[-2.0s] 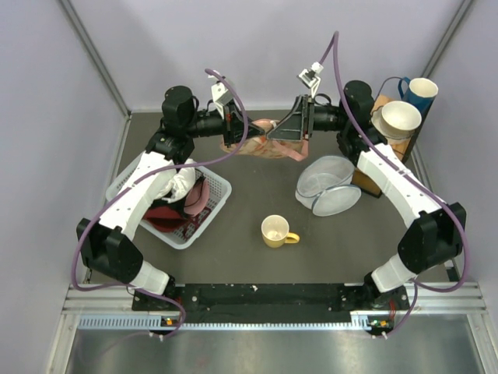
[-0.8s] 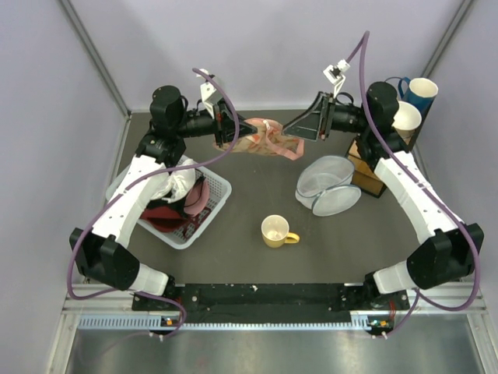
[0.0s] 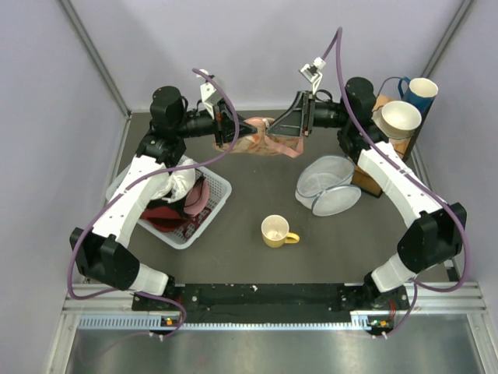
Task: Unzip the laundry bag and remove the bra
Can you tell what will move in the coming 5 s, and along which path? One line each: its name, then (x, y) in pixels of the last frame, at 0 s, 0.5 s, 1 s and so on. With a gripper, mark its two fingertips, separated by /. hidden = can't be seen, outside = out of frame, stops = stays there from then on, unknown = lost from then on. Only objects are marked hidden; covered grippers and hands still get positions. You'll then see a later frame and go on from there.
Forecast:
peach patterned laundry bag: (260, 137) (260, 138) (258, 140) (245, 131) (240, 124) (240, 117) (239, 119) (241, 119) (252, 132) (270, 153) (271, 157)
red bra: hidden hidden hidden hidden hidden hidden hidden (252, 118) (262, 130) hidden hidden
robot's left gripper: (257, 129)/(257, 129) (257, 128)/(257, 128) (255, 129)/(255, 129) (232, 114)/(232, 114) (216, 104)/(216, 105) (215, 105)/(215, 105) (214, 107)/(214, 108) (215, 110)/(215, 110) (232, 126)/(232, 126) (266, 145)/(266, 145) (265, 147)/(265, 147)
robot's right gripper: (265, 131)/(265, 129) (265, 127)/(265, 127) (276, 132)/(276, 132) (287, 146)/(287, 146) (293, 148)/(296, 149) (290, 137)/(307, 120) (277, 127)/(287, 116) (289, 122)/(289, 122) (299, 128)/(299, 127) (301, 125)/(312, 119) (296, 137)/(312, 126)

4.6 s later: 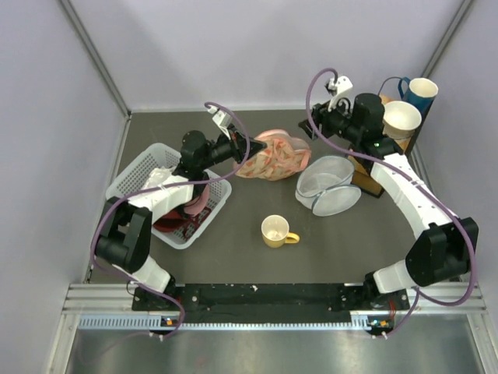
peach patterned laundry bag: (272, 156) (270, 157) (272, 159) (279, 166) (280, 162) (280, 161) (282, 162) (281, 163) (277, 164) (274, 157) (271, 150)
red bra: hidden hidden hidden (284, 173) (283, 167) (280, 164) (279, 164) (279, 163) (277, 164) (273, 160) (269, 155)
robot's left gripper: (266, 144)/(266, 144) (265, 147)/(265, 147) (266, 149)/(267, 149) (255, 137)/(269, 152) (269, 138)/(289, 151) (260, 145)/(283, 154) (262, 148)/(286, 157) (262, 149)/(262, 149) (262, 146)/(262, 146) (269, 146)/(269, 146) (241, 129)/(257, 131)
robot's right gripper: (300, 123)/(311, 117) (296, 139)/(311, 128) (292, 138)/(292, 138) (288, 132)/(288, 132) (288, 126)/(288, 126) (285, 129)/(285, 129) (286, 130)/(286, 130) (287, 133)/(287, 133) (288, 149)/(301, 144) (282, 139)/(282, 139) (277, 113)/(277, 113)

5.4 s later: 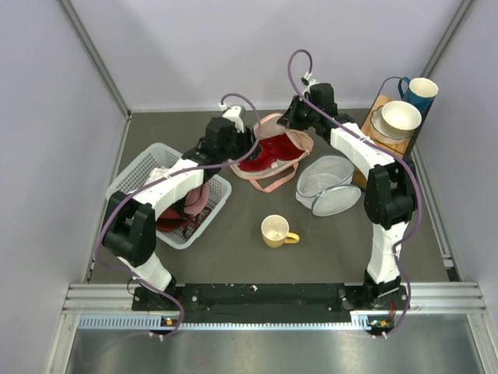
peach patterned laundry bag: (271, 148) (271, 147) (271, 147) (271, 148) (272, 148) (271, 149) (271, 150) (274, 145) (281, 134) (277, 135) (278, 145)
red bra: (269, 153) (269, 151) (268, 151) (253, 145) (235, 140) (197, 162) (166, 182) (164, 181) (164, 181) (168, 173) (160, 185)
robot's left gripper: (249, 149)/(261, 149) (254, 168)/(269, 170) (258, 160)/(273, 164) (261, 158)/(261, 158) (227, 104)/(227, 104) (146, 132)/(146, 132) (131, 180)/(131, 180) (124, 189)/(124, 189) (124, 187)/(124, 187) (119, 187)/(141, 171) (128, 167)/(156, 154)
robot's right gripper: (280, 122)/(280, 122) (278, 121)/(278, 121) (277, 121)/(277, 121) (280, 120)/(280, 120) (287, 121)/(287, 121) (287, 121)/(287, 121) (286, 127)/(286, 127) (288, 121)/(288, 121) (289, 102)/(289, 102) (286, 108)/(287, 108) (276, 112)/(293, 119)

